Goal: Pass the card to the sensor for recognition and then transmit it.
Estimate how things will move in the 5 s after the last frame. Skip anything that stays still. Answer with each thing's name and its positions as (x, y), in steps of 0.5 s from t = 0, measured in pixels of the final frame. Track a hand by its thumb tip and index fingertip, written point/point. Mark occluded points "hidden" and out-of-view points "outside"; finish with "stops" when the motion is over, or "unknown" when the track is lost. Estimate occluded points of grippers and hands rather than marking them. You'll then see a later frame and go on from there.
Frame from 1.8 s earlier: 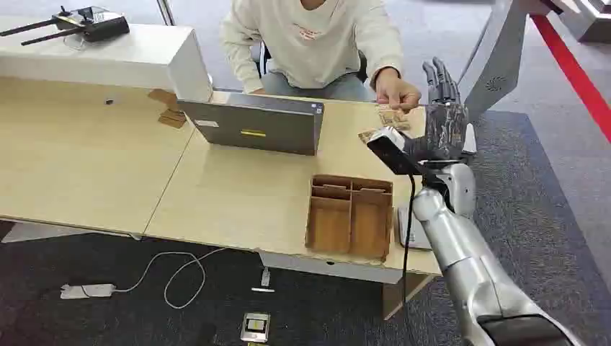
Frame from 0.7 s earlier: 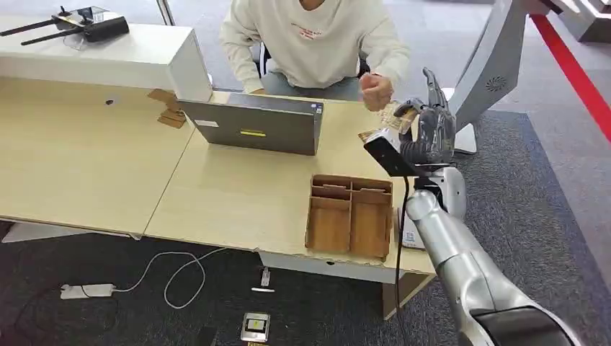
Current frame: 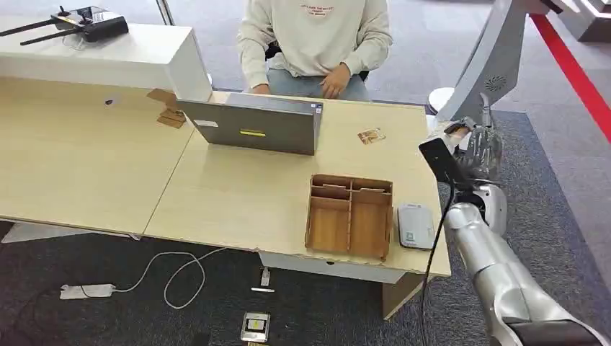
beige printed card: (451, 133) (462, 161) (457, 180) (452, 197) (447, 206) (443, 211) (439, 215) (436, 219) (443, 207) (456, 154) (426, 123)
robot hand: (453, 141)/(446, 130) (464, 168)/(457, 157) (459, 187)/(452, 176) (454, 204)/(447, 193) (450, 213)/(444, 203) (446, 217)/(440, 207) (442, 221)/(436, 212) (439, 225)/(433, 215) (446, 213)/(440, 203) (459, 161)/(453, 148) (428, 132)/(422, 119)
human hand on the right: (321, 83)/(323, 95) (326, 89)/(327, 98) (326, 92)/(329, 99) (326, 94)/(329, 99) (326, 94)/(328, 99) (326, 94)/(328, 99) (326, 94)/(328, 99) (326, 94)/(328, 99) (325, 76)/(324, 84) (401, 81)/(401, 93) (398, 109)/(414, 115)
human hand on the left: (270, 92)/(266, 98) (296, 90)/(292, 98) (301, 91)/(296, 98) (303, 92)/(298, 98) (303, 92)/(298, 98) (303, 92)/(298, 98) (303, 92)/(298, 98) (303, 92)/(298, 98) (308, 93)/(305, 99) (317, 97)/(313, 101) (315, 97)/(311, 101)

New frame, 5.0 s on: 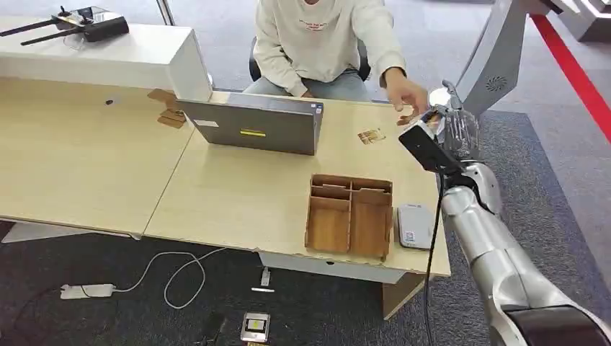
beige printed card: (426, 123) (402, 118) (378, 112) (373, 117) (372, 125) (371, 131) stops
robot hand: (428, 132)/(422, 119) (409, 134)/(406, 106) (390, 136)/(391, 94) (386, 147)/(392, 100) (386, 160)/(398, 110) (387, 171)/(404, 119) (392, 178)/(407, 126) (397, 185)/(411, 134) (395, 197)/(406, 145) (390, 196)/(400, 143) (360, 195)/(368, 139)
human hand on the right: (398, 109)/(414, 115) (386, 106)/(399, 109) (373, 103)/(384, 104) (357, 100)/(366, 102) (339, 98)/(347, 101) (326, 96)/(331, 99) outside outside outside outside outside

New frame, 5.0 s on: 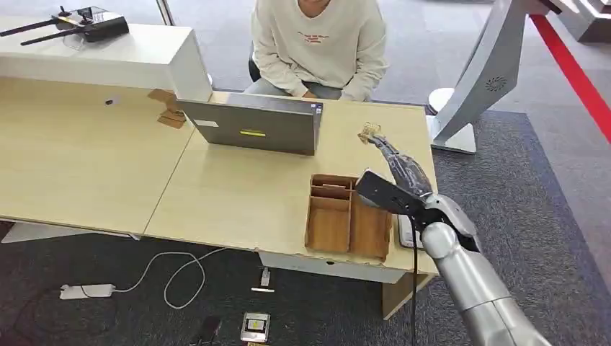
robot hand: (360, 195)/(368, 139) (359, 194)/(366, 141) (360, 194)/(368, 144) (362, 193)/(369, 144) (363, 193)/(369, 146) (363, 196)/(369, 152) (366, 198)/(372, 155) (368, 200)/(375, 158) (362, 196)/(368, 148) stops

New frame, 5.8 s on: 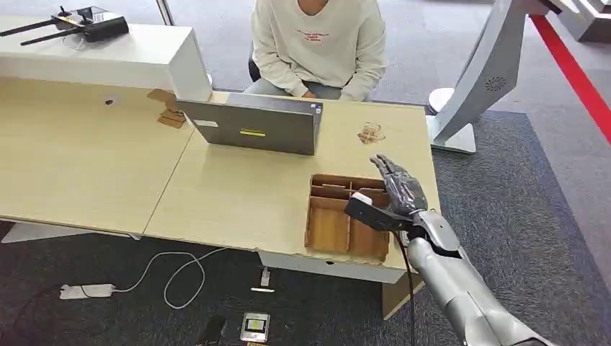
beige printed card: (371, 191) (371, 191) (371, 191) (371, 191) (372, 192) (375, 192) (384, 184) (392, 177) (397, 166) (398, 147) (392, 133)
wooden organizer box: (349, 217) (349, 217) (349, 217) (349, 217) (350, 218) (353, 224) (362, 230) (371, 236) (372, 237) (361, 228) (357, 225)
brown patterned card: (333, 187) (333, 187) (333, 187) (333, 187) (334, 188) (336, 196) (341, 208) (346, 220) (346, 220) (339, 200) (336, 192)
robot hand: (364, 202)/(370, 159) (368, 202)/(376, 159) (369, 200)/(378, 157) (369, 200)/(375, 161) (370, 199)/(371, 179) (376, 197)/(375, 185) (386, 190)/(385, 177) (396, 184)/(395, 170) (402, 172)/(401, 157) (403, 153)/(399, 138) (397, 139)/(393, 123)
human hand on the right: outside outside outside outside outside outside outside outside (377, 160)/(390, 169) (382, 177)/(390, 187) (380, 162)/(387, 170)

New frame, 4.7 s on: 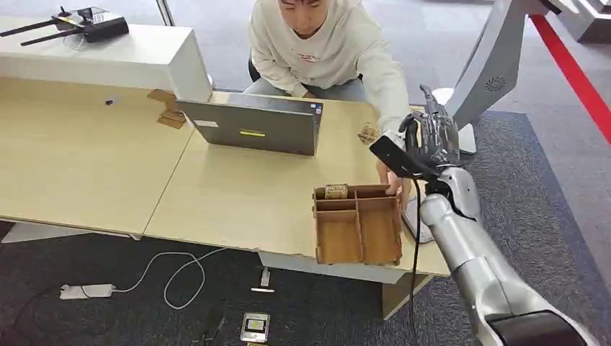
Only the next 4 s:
beige printed card: (398, 140) (389, 128) (378, 118) (369, 118) (376, 132) stops
robot hand: (403, 145)/(399, 130) (394, 134)/(390, 119) (388, 125)/(387, 100) (418, 129)/(436, 69) (542, 162)/(576, 113) (576, 256)/(609, 234) (563, 311)/(605, 298) outside outside
human hand on the right: (384, 184)/(390, 194) (378, 147)/(385, 154) (371, 116)/(380, 120) (363, 112)/(371, 118) (365, 134)/(375, 141) (371, 187)/(383, 195) (367, 171)/(378, 179) (381, 185)/(395, 195) (396, 198)/(411, 211)

